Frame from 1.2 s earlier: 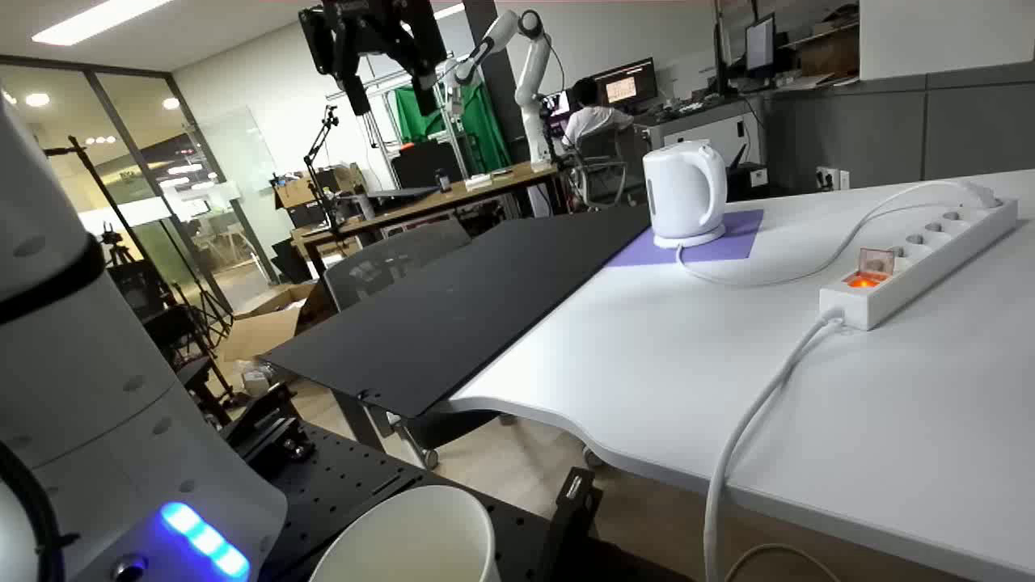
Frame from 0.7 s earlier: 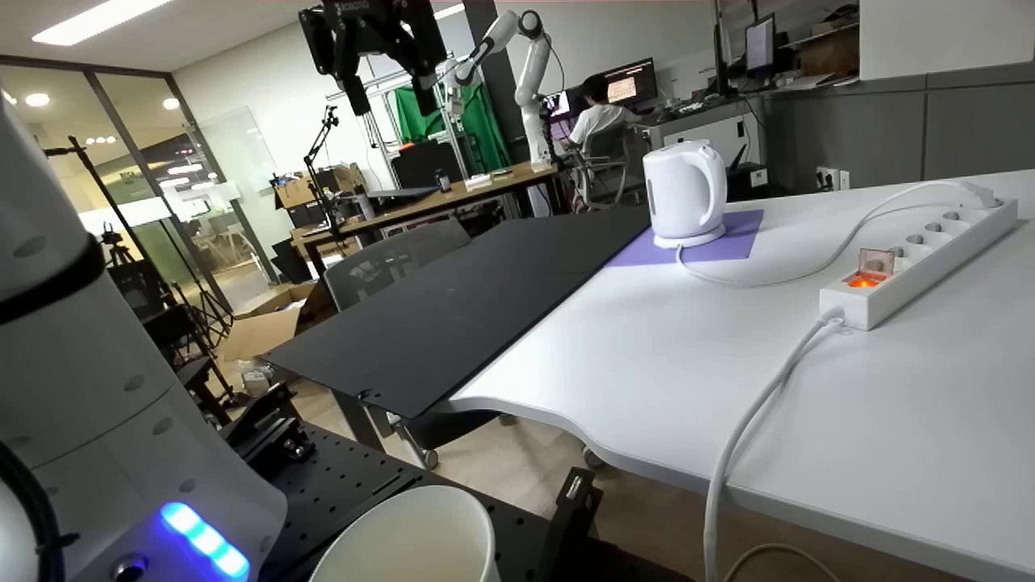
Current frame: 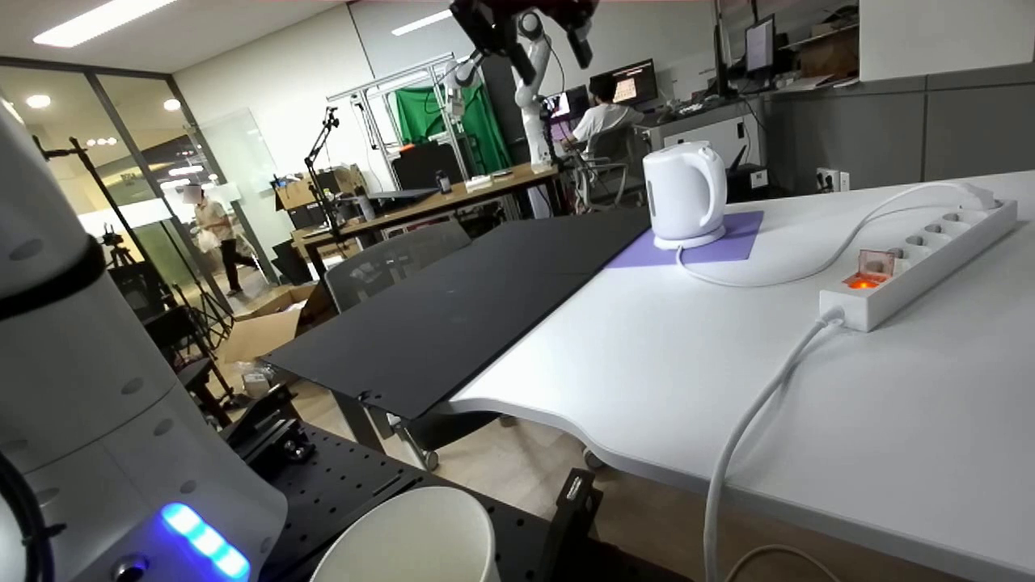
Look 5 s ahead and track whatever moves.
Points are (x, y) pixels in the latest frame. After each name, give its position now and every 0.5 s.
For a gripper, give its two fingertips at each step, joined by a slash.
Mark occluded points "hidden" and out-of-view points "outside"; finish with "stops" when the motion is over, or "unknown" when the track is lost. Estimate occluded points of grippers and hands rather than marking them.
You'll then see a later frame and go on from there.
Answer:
gripper: (593, 58)/(540, 76) (727, 58)/(709, 66) (846, 65)/(845, 65) (909, 101)/(908, 101) (908, 111)/(907, 112) (902, 189)/(901, 189) (899, 245)/(898, 245) (883, 269)/(882, 269) (875, 275)/(874, 275) stops

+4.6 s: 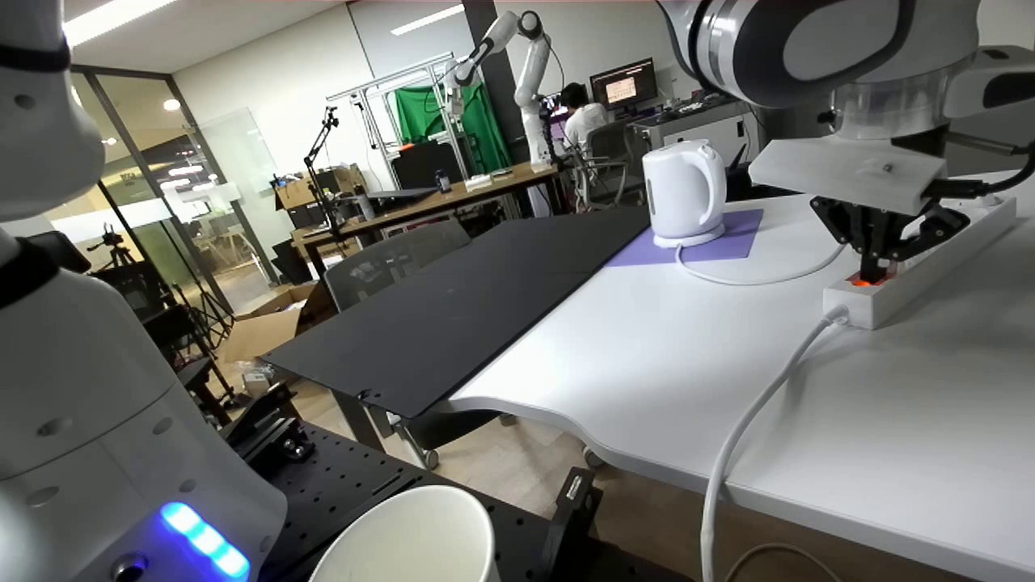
white power strip with orange switch: (923, 259) (923, 259) (915, 258) (901, 259) (884, 264) (875, 267) stops
gripper: (876, 278)/(875, 278) (878, 282)/(877, 282) (871, 281)/(870, 280) (839, 278)/(838, 278) (809, 284)/(808, 285) (792, 275)/(791, 275) (810, 177)/(809, 177) (840, 110)/(839, 110) (796, 98)/(795, 99) (792, 87)/(774, 93) (815, 67)/(746, 93)

